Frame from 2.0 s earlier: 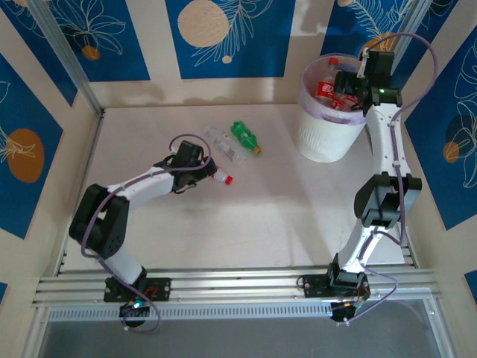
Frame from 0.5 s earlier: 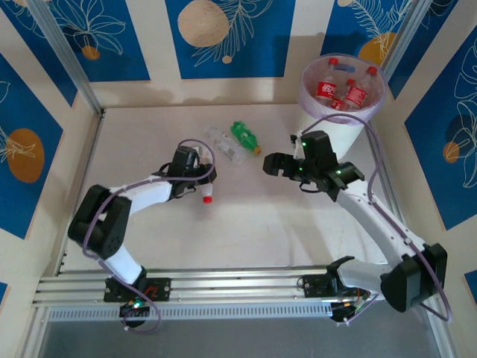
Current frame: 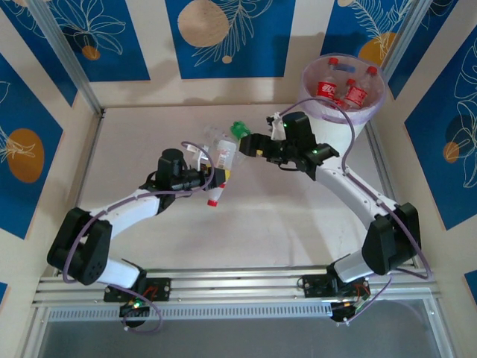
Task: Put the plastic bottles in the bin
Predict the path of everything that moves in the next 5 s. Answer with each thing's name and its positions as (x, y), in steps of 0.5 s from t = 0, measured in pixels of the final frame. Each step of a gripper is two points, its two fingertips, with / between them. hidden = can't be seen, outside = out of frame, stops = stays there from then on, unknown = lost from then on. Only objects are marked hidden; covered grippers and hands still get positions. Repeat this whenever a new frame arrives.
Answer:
clear bottle with red cap: (221, 172) (229, 173) (233, 155) (303, 85) hidden (345, 84) (342, 87) stops
robot's left gripper: (222, 171)/(229, 173) (231, 171)/(236, 173) (222, 167)/(234, 174) (185, 168)/(206, 173) (183, 175)/(205, 178) (177, 179)/(201, 180) (168, 181)/(194, 179) (173, 168)/(200, 163) (201, 149)/(224, 141) (212, 151)/(235, 145) (206, 165)/(225, 161)
robot's right gripper: (240, 147)/(259, 152) (224, 150)/(237, 154) (231, 134)/(239, 136) (306, 55)/(320, 55) (360, 33)/(376, 33) (357, 54)/(370, 55) (339, 76)/(361, 79) (338, 64)/(366, 68) (305, 105)/(333, 107) (302, 129)/(329, 132) (300, 135)/(325, 138)

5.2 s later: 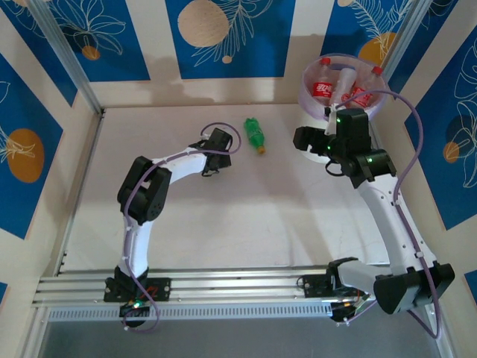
clear bottle with white cap: hidden hidden hidden (258, 146) (274, 121) (301, 97) (334, 73) (334, 84) (338, 95) (345, 99) (346, 100)
robot's left gripper: (209, 163)/(224, 160) (210, 160)/(225, 157) (229, 168)/(243, 170) (241, 171)/(253, 174) (236, 166)/(254, 171) (218, 178)/(238, 181) (218, 176)/(238, 180) (214, 178)/(236, 179) (214, 180)/(236, 180) (216, 174)/(240, 175) (224, 153)/(249, 153)
robot's right gripper: (300, 135)/(325, 138) (282, 147)/(305, 151) (256, 143)/(274, 150) (250, 138)/(264, 143) (255, 126)/(268, 129) (317, 57)/(338, 57) (332, 57)/(352, 56) (324, 63)/(344, 60) (325, 64)/(344, 57) (323, 67)/(350, 59) (336, 59)/(361, 56)

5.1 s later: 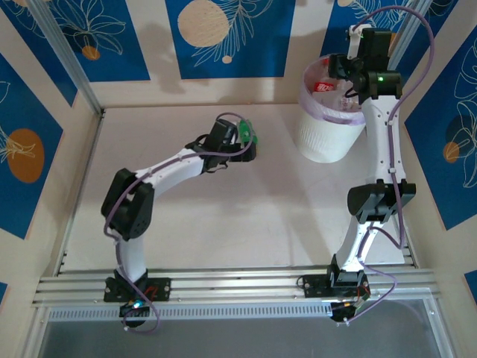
green bottle with yellow cap: (247, 136) (249, 135) (246, 130) (240, 130) (230, 145) (220, 160) (214, 174) (211, 187) (213, 187) (220, 179) (226, 171)
robot's left gripper: (226, 150)/(250, 150) (226, 143)/(250, 142) (233, 141)/(255, 138) (225, 145)/(247, 140) (205, 149)/(230, 145) (212, 126)/(237, 129) (188, 162)/(214, 156) (187, 195)/(203, 174) (194, 196)/(205, 180) (199, 180)/(211, 166) (196, 174)/(214, 158)
robot's right gripper: (337, 63)/(359, 61) (326, 71)/(351, 72) (316, 93)/(341, 94) (311, 99)/(336, 100) (304, 103)/(328, 103) (301, 110)/(325, 110) (301, 116)/(325, 116) (299, 121)/(323, 121) (288, 146)/(310, 144) (267, 170)/(286, 165) (248, 172)/(267, 166)

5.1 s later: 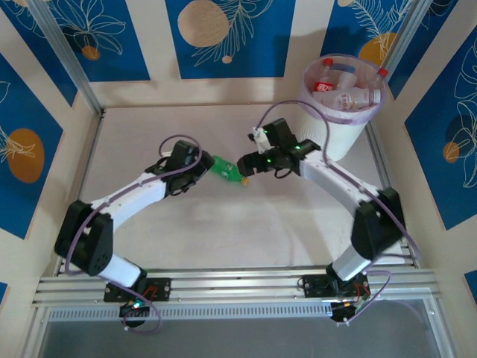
green bottle with yellow cap: (227, 169) (230, 166) (232, 164) (264, 129) (296, 95) (321, 68) (320, 72) (320, 77) stops
robot's left gripper: (190, 178)/(207, 161) (156, 184)/(172, 166) (156, 188)/(172, 169) (156, 190)/(174, 171) (162, 189)/(180, 171) (158, 188)/(176, 171) (156, 188)/(175, 171) (155, 188)/(174, 171) (154, 188)/(173, 171) (147, 166)/(173, 159) (123, 188)/(153, 185)
robot's right gripper: (242, 168)/(260, 161) (223, 165)/(239, 155) (229, 170)/(240, 163) (232, 143)/(245, 135) (313, 62)/(332, 61) (315, 71)/(331, 73) (314, 70)/(337, 75) (317, 68)/(334, 70) (316, 61)/(336, 64) (284, 86)/(316, 79) (276, 185)/(301, 173)

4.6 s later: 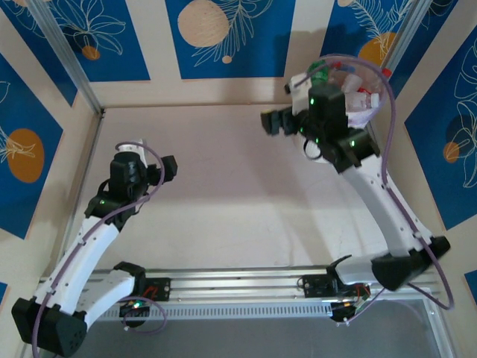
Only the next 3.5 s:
robot's left gripper: (141, 165)/(169, 159) (121, 192)/(150, 188) (125, 186)/(153, 184) (130, 172)/(158, 172) (136, 173)/(163, 174) stops
robot's right gripper: (269, 112)/(300, 101) (286, 190)/(311, 181) (298, 181)/(324, 177) (300, 172)/(325, 168) (297, 170)/(321, 167) (303, 167)/(327, 166) stops

